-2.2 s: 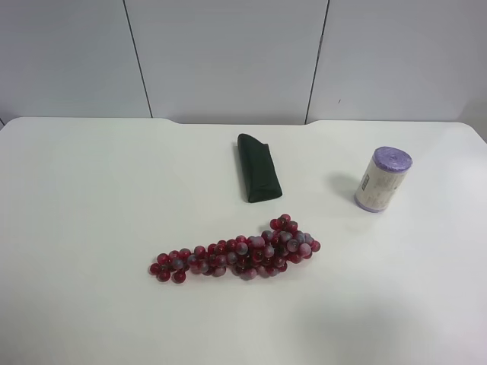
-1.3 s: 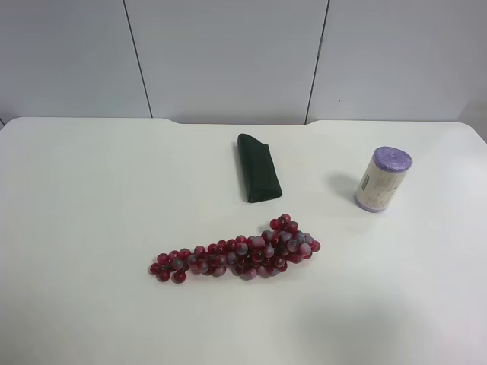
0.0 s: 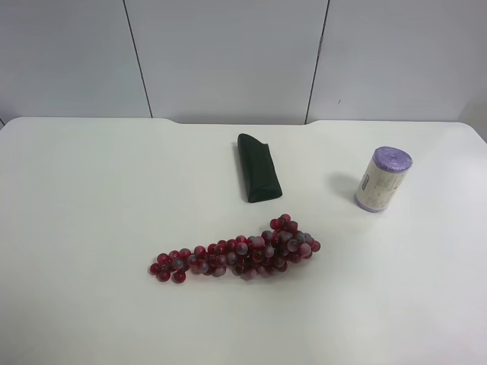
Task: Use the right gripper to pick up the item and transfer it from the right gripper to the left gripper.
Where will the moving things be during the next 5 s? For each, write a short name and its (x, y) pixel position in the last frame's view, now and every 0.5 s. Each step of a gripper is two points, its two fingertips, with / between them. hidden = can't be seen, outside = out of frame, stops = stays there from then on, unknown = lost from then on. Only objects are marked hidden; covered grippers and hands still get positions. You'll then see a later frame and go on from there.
cream-labelled roll with purple ends: (383, 179) (383, 179) (383, 179) (383, 179) (383, 179) (383, 179) (383, 179) (383, 180) (381, 174) (379, 149) (348, 144)
right gripper: outside (444, 114)/(485, 110) (400, 124)/(469, 120) (386, 144)/(448, 137) (374, 162)/(430, 154) (367, 175)/(419, 168) (364, 184)/(409, 178) (368, 183)/(404, 178) (365, 177)/(402, 173) (362, 151)/(402, 149) (332, 147)/(371, 144)

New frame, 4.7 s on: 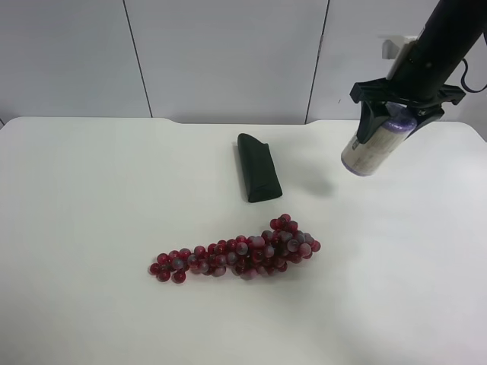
cream-labelled roll with purple ends: (378, 140) (332, 147) (285, 153) (244, 159) (223, 157) (201, 155) (189, 154) (189, 154) (189, 154) (187, 151) (186, 148)
left gripper: outside outside outside outside outside outside (58, 258)/(23, 175) (111, 242)/(79, 161) (164, 227)/(135, 147) (174, 212)/(147, 144) (185, 197)/(159, 142)
right gripper: (361, 142)/(402, 140) (316, 150)/(354, 146) (272, 158)/(306, 151) (232, 164)/(263, 155) (211, 160)/(245, 153) (190, 157)/(226, 151) (177, 155)/(215, 149) (177, 155)/(215, 149) (177, 155)/(215, 149) (175, 154)/(213, 147) (173, 152)/(211, 146)

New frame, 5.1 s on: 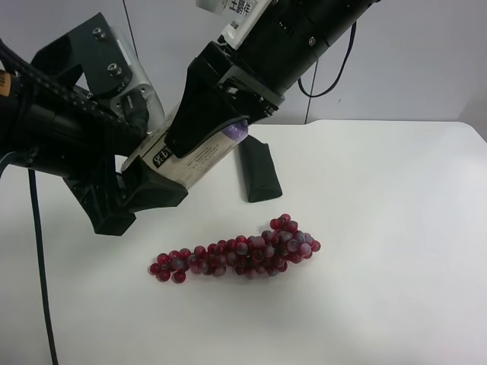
right gripper: (173, 152)/(211, 145) (161, 151)/(218, 143) (164, 159)/(224, 144) (226, 123)/(283, 108) (288, 87)/(342, 71) (383, 47)/(429, 33) (468, 110)/(485, 106) outside outside outside outside

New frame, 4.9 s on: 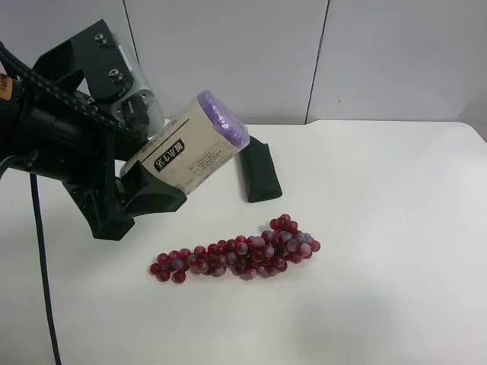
cream-labelled roll with purple ends: (186, 147) (176, 151) (152, 154) (96, 160) (82, 186) (85, 197) (89, 207) stops
left gripper: (186, 198)/(161, 143) (177, 194)/(150, 153) (157, 189)/(127, 161) (110, 184)/(76, 168) (97, 204)/(60, 193) (103, 208)/(58, 203) (108, 212)/(56, 212) (107, 212)/(52, 212) outside outside outside

